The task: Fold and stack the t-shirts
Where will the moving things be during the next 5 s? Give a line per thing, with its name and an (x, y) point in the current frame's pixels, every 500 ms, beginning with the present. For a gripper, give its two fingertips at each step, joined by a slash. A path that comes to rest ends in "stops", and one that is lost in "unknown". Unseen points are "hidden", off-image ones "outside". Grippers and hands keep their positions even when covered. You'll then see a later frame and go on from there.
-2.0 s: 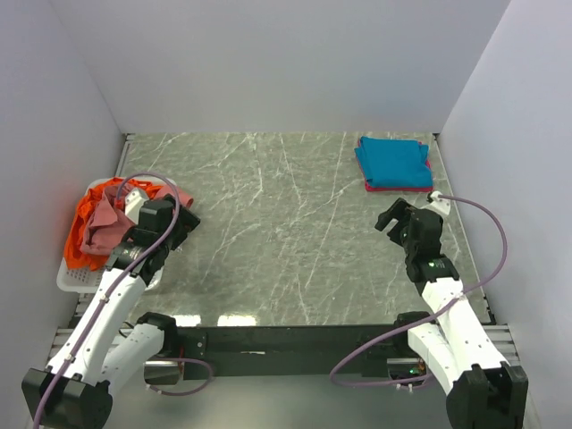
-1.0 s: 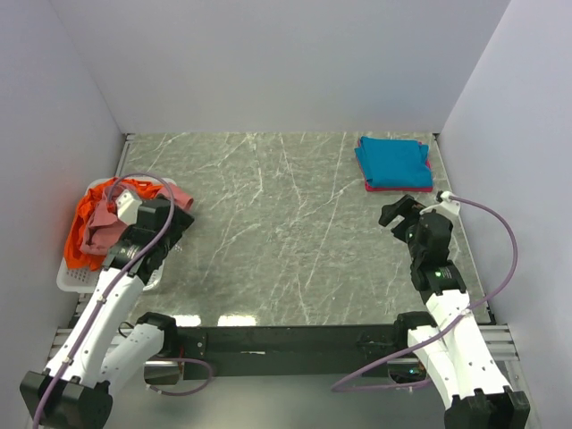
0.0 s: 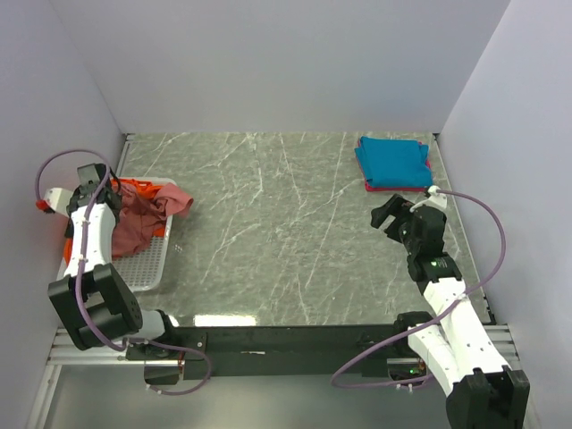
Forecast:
salmon pink t-shirt: (132, 220) (132, 220) (134, 218) (141, 200) (196, 130) (322, 160) (315, 233) (315, 233) (314, 231) (310, 224) (300, 213)
robot's left gripper: (102, 239)/(109, 211) (106, 233)/(106, 233) (97, 213)/(97, 213) (104, 136)/(104, 136) (198, 25)/(198, 25) (264, 80)/(264, 80) (254, 232)/(254, 232) (256, 225)/(256, 225) (254, 226)/(254, 226) (224, 183)/(224, 183) (120, 141)/(120, 141)
robot's right gripper: (374, 210)/(397, 221) (372, 211)/(395, 221) (372, 210)/(394, 221) (371, 209)/(393, 219) (372, 207)/(394, 216) (376, 208)/(401, 218) (338, 206)/(362, 211) (298, 197)/(321, 197) (319, 206)/(319, 206) (357, 170)/(357, 170) (469, 161)/(469, 161)

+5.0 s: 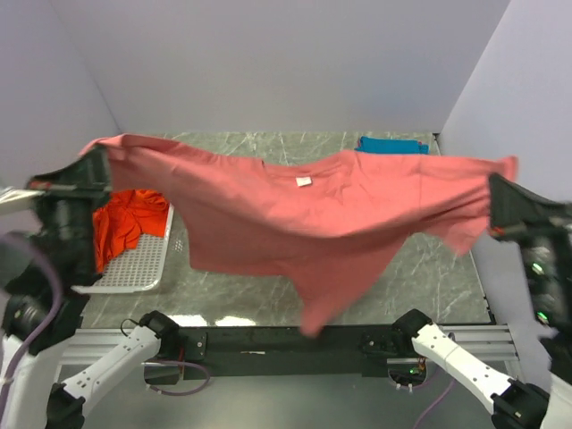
salmon pink t-shirt: (299, 213) (279, 234) (284, 232) (278, 222) (273, 223) (271, 223) (264, 234) (266, 236) (266, 237) (268, 236) (273, 230)
robot's left gripper: (101, 142)/(101, 142) (49, 144)/(49, 144) (171, 104)/(172, 104) (196, 151)/(223, 138) (210, 243)/(236, 228) (199, 254)/(223, 238) (195, 227)/(218, 211) (205, 190)/(228, 177) (198, 218)/(223, 202) (196, 230)/(220, 214) (202, 201)/(225, 189)
robot's right gripper: (490, 167)/(490, 167) (521, 173)/(521, 173) (423, 120)/(423, 120) (366, 158)/(387, 163) (319, 167)/(339, 171) (321, 203)/(341, 208) (303, 274)/(325, 275) (290, 223)/(314, 223) (292, 165)/(315, 168) (303, 192)/(325, 196) (340, 204)/(361, 213)

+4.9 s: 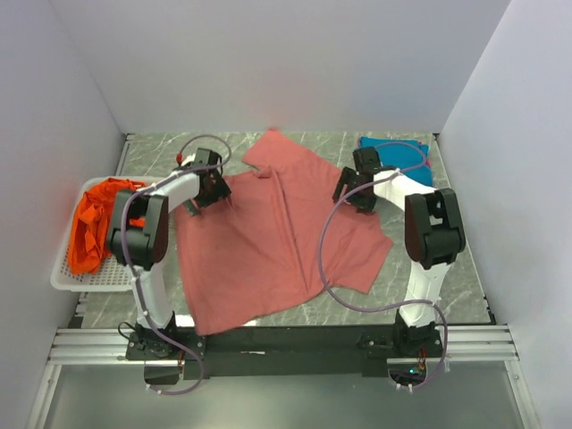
salmon pink t-shirt: (273, 232) (275, 222) (275, 222) (275, 222) (275, 222) (275, 222) (277, 221) (280, 219) (281, 218) (291, 186) (298, 184)
robot's left gripper: (199, 212)/(222, 198) (214, 176)/(237, 165) (189, 202)/(214, 183) (188, 280)/(211, 258) (176, 292)/(193, 268) (181, 284)/(184, 279) (187, 271)/(187, 271) (187, 257)/(187, 257) (186, 253)/(186, 253) (171, 186)/(171, 186) (83, 106)/(83, 106)
robot's right gripper: (335, 202)/(356, 210) (349, 211)/(371, 221) (364, 215)/(387, 227) (369, 227)/(390, 241) (367, 232)/(388, 246) (373, 231)/(394, 246) (376, 238)/(395, 253) (377, 257)/(388, 265) (378, 255)/(378, 255) (431, 182)/(431, 182) outside

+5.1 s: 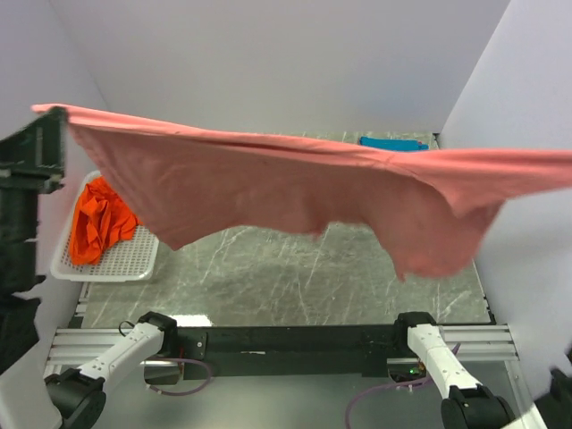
salmon pink t-shirt: (299, 183) (248, 267) (192, 290) (190, 291) (189, 292) (189, 292) (206, 285) (246, 247) (290, 177) (315, 189) (303, 237)
robot's left gripper: (58, 102)/(58, 102) (134, 94)/(134, 94) (206, 172)/(206, 172) (190, 172)/(190, 172) (182, 180)/(182, 180) (176, 183)/(176, 183) (172, 185)/(172, 185) (169, 158)/(169, 158) (136, 124)/(136, 124) (81, 127)/(81, 127) (177, 100)/(177, 100)
robot's right gripper: outside outside (368, 178)/(372, 179) (260, 283)/(270, 272) (244, 298)/(254, 284) (248, 290)/(249, 289) (301, 246)/(301, 246) (364, 155)/(364, 155) (489, 88)/(489, 88) outside (519, 65)/(519, 65)

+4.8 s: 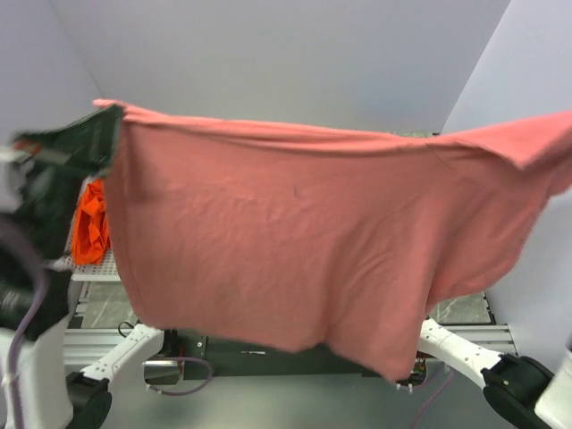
salmon pink t-shirt: (313, 228) (289, 250) (288, 237) (286, 241) (283, 243) stops
robot's left gripper: (120, 100)/(120, 100) (216, 154)/(216, 154) (221, 151)/(221, 151) (217, 154)/(217, 154) (211, 159)/(211, 159) (205, 158)/(205, 158) (199, 173)/(200, 172) (188, 170)/(212, 156) (205, 171)/(227, 157) (190, 176)/(213, 160) (175, 192)/(199, 173)
robot's right gripper: outside (408, 107)/(408, 107) (378, 141)/(378, 141) (381, 165)/(381, 165) (367, 207)/(367, 207) (369, 214)/(369, 214) (350, 250)/(350, 250) (332, 243)/(351, 243) (326, 214)/(342, 215) (325, 219)/(334, 221) (325, 223)/(325, 223)

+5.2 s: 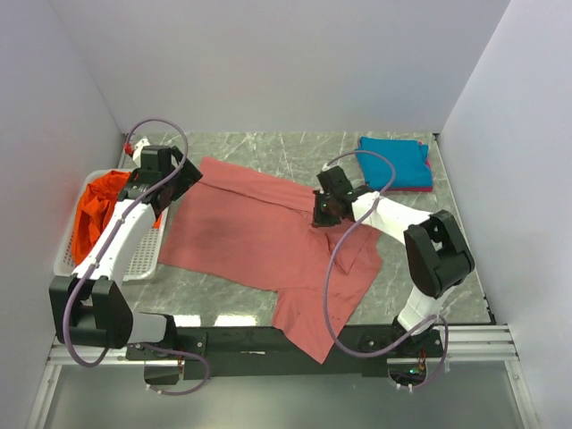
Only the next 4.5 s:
white perforated basket: (114, 225) (114, 225) (114, 225) (114, 225) (114, 227) (109, 237) (109, 242) stops
orange t-shirt: (114, 212) (114, 212) (114, 212) (114, 212) (114, 213) (109, 222) (110, 227) stops
robot's left gripper: (174, 194)/(197, 174) (171, 202)/(194, 182) (165, 205)/(189, 184) (178, 191)/(201, 172) (207, 184)/(228, 169) (193, 196)/(215, 180) (188, 199)/(208, 181) (190, 174)/(212, 156) (196, 259)/(219, 239) (184, 288)/(200, 261)
robot's right gripper: (314, 225)/(314, 225) (298, 234)/(299, 234) (278, 247)/(290, 244) (288, 229)/(307, 227) (336, 220)/(358, 225) (327, 201)/(348, 204) (335, 183)/(355, 184) (339, 171)/(360, 173) (349, 210)/(370, 220) (350, 217)/(371, 227)

